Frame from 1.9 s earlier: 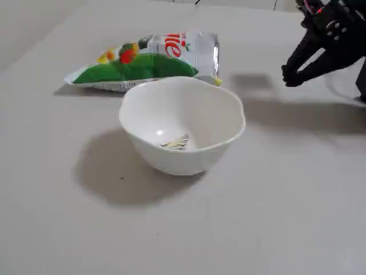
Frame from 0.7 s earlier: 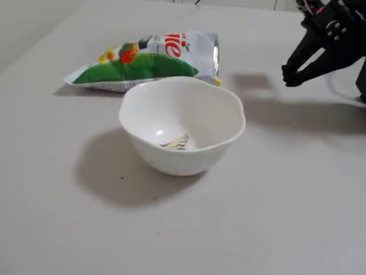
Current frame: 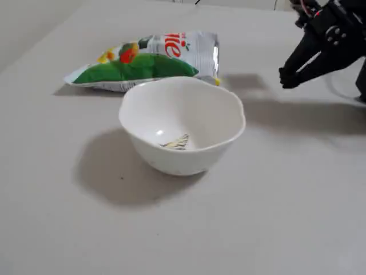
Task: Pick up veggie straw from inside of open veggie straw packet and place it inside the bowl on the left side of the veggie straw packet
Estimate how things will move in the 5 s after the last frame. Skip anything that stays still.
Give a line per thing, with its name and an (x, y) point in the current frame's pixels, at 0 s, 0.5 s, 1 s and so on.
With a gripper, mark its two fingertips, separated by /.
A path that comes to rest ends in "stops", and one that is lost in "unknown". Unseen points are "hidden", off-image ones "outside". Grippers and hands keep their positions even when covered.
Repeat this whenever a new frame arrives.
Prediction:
yellow veggie straw: (204, 74) (204, 74) (204, 74) hidden (201, 73) (203, 73) (212, 73) (242, 70) (297, 58) (239, 74) (188, 93)
black robot gripper: (282, 80)/(285, 86) (253, 65)/(254, 69) (216, 56)/(216, 60) (213, 76)/(216, 81) (213, 72)/(215, 77) (211, 70)/(214, 75) (219, 76)/(222, 81) (251, 76)/(253, 80) (312, 62)/(315, 68) (263, 78)/(267, 85) (206, 98)/(209, 104)

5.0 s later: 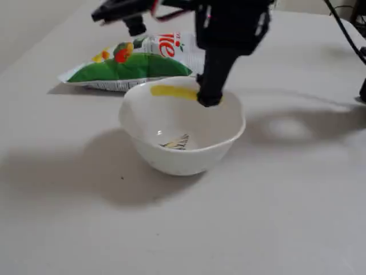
yellow veggie straw: (188, 93) (184, 127) (181, 140) stops
black robot gripper: (206, 98)/(209, 104) (200, 99)/(202, 107) (224, 76)/(225, 84) (291, 23)/(294, 30) (316, 14)/(318, 18) (296, 38)/(298, 43) (277, 62)/(279, 68) (273, 66)/(275, 73) stops

